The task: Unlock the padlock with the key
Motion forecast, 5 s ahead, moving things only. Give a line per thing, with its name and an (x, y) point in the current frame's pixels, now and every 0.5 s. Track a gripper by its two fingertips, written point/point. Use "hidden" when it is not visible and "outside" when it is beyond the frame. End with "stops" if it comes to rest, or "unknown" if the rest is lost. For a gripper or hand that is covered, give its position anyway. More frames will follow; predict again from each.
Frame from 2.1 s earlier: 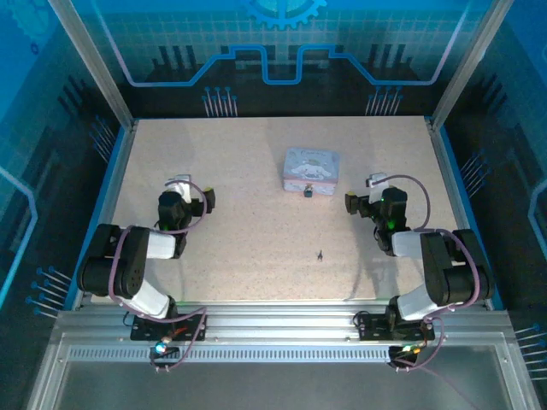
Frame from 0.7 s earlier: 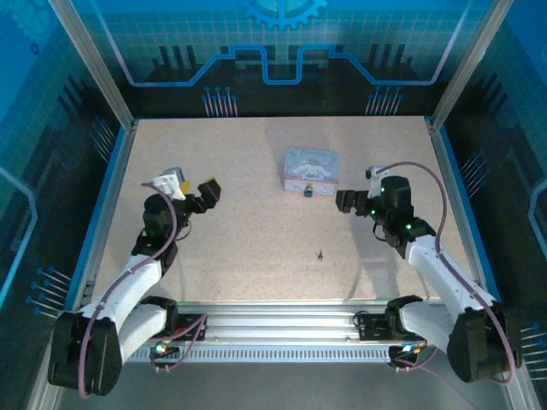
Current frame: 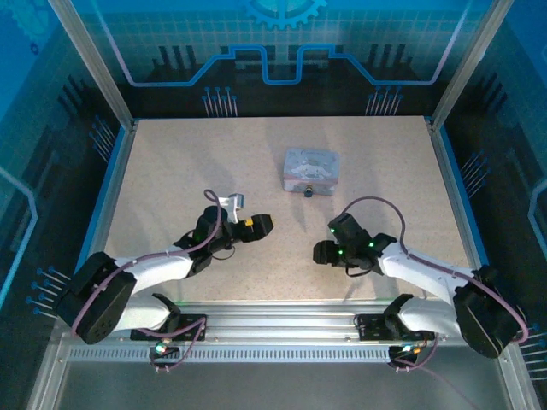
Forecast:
small metal key: hidden hidden hidden hidden hidden hidden (326, 227) (318, 220) (315, 219) (311, 216) (307, 213)
robot's left gripper: (253, 222)/(272, 220) (255, 222)/(274, 219) (255, 221)/(274, 218) (255, 219)/(274, 217) (254, 220)/(273, 218) (253, 217)/(272, 215) (268, 210)/(282, 209) (300, 213)/(308, 212) (310, 214)/(316, 213) (313, 214)/(315, 214) (308, 213)/(308, 213)
robot's right gripper: (318, 254)/(334, 256) (316, 254)/(328, 255) (314, 255)/(324, 256) (316, 258)/(323, 257) (320, 257)/(323, 257) (329, 254)/(329, 254) (328, 230)/(328, 230) (321, 224)/(321, 224) (319, 222)/(319, 222) (315, 220)/(316, 220) (315, 220)/(321, 217)

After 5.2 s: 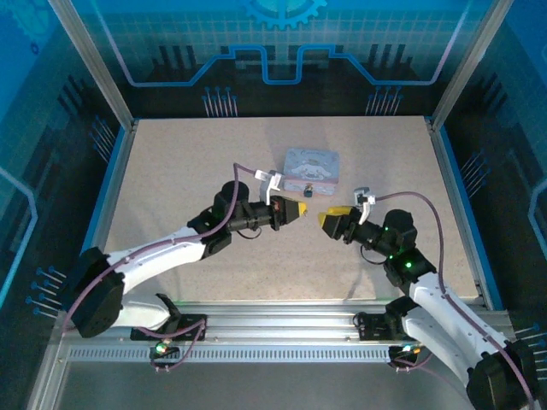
small metal key: (305, 212) (301, 211) (301, 212) (301, 213) (300, 213) (300, 213) (300, 213) (301, 213) (311, 214) (320, 217) (320, 218)
robot's left gripper: (305, 206)/(305, 206) (301, 207)/(301, 208) (301, 208)/(301, 208) (301, 207)/(301, 207) (301, 207)/(301, 207) (301, 208)/(302, 208) (302, 208)/(302, 208) (300, 206)/(303, 208) (269, 178)/(284, 180) (277, 171)/(297, 170) (276, 179)/(297, 177)
robot's right gripper: (320, 214)/(328, 210) (306, 217)/(310, 210) (303, 216)/(307, 210) (303, 217)/(306, 212) (300, 219)/(302, 215) (301, 217)/(302, 214) (301, 215)/(302, 213) (303, 214)/(303, 214) (314, 218)/(314, 218) (324, 221)/(324, 221) (324, 222)/(324, 222)

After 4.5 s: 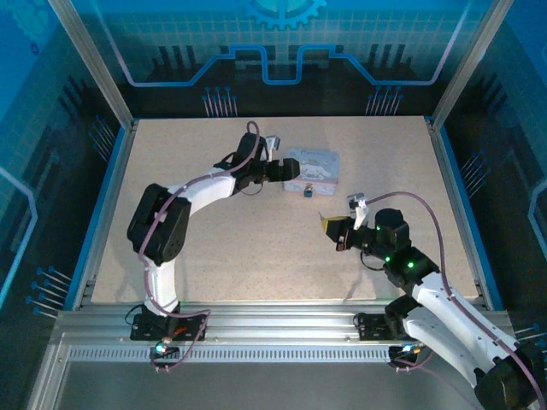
small metal key: (320, 217) (320, 218) (319, 219) (325, 210) (338, 176) (339, 159) (333, 158) (324, 167) (309, 189) (301, 188) (294, 189)
small dark padlock: (308, 191) (308, 191) (308, 191) (308, 191) (308, 191) (308, 191) (308, 191) (293, 195) (277, 215) (279, 218) (281, 220)
blue and pink tin box: (311, 171) (311, 171) (311, 171) (311, 171) (311, 171) (311, 171) (309, 171) (298, 175) (288, 196) stops
robot's left gripper: (277, 171)/(297, 170) (276, 179)/(297, 177) (266, 186)/(285, 184) (248, 198)/(268, 194) (262, 170)/(280, 167) (272, 172)/(290, 168) (276, 172)/(293, 168) (274, 172)/(291, 168) (262, 190)/(281, 186) (243, 184)/(265, 182) (263, 218)/(282, 224)
robot's right gripper: (324, 221)/(324, 221) (324, 222)/(324, 222) (323, 223)/(323, 223) (323, 222)/(323, 222) (345, 174)/(346, 174) (340, 159)/(340, 159) (335, 161)/(335, 162) (324, 171)/(324, 171) (311, 193)/(311, 193) (306, 190)/(306, 190) (295, 192)/(295, 192)

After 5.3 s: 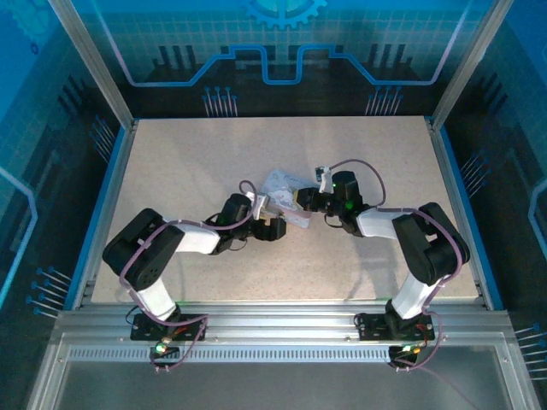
small metal key: (293, 191) (293, 191) (292, 191) (291, 190) (291, 190) (293, 200) (295, 213) (292, 216) (290, 219) (288, 217) (290, 223)
robot's left gripper: (266, 222)/(285, 226) (276, 219)/(291, 224) (280, 220)/(292, 223) (282, 220)/(292, 221) (283, 220)/(290, 220) (284, 218)/(290, 218) (284, 214)/(289, 213) (282, 215)/(287, 214) stops
robot's right gripper: (295, 195)/(295, 195) (295, 195)/(295, 195) (294, 195)/(294, 195) (293, 195)/(293, 195) (293, 194)/(293, 194) (295, 192)/(295, 192) (303, 224)/(303, 224) (299, 227)/(299, 227) stops

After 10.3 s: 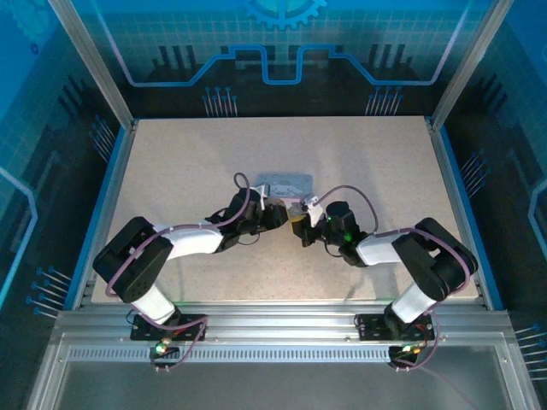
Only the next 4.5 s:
small metal key: (287, 217) (290, 219) (290, 222) (288, 226) stops
robot's left gripper: (282, 216)/(288, 215) (284, 218)/(289, 217) (281, 222)/(292, 219) (265, 226)/(277, 220) (271, 224)/(279, 216) (276, 228)/(282, 222) (280, 224)/(282, 222) stops
robot's right gripper: (290, 221)/(290, 221) (292, 223)/(292, 223) (292, 225)/(292, 225) (289, 231)/(289, 231) (286, 230)/(287, 230) (285, 229)/(285, 229) (285, 229)/(285, 229) (292, 226)/(301, 226) (294, 230)/(306, 212) (299, 240)/(303, 221)

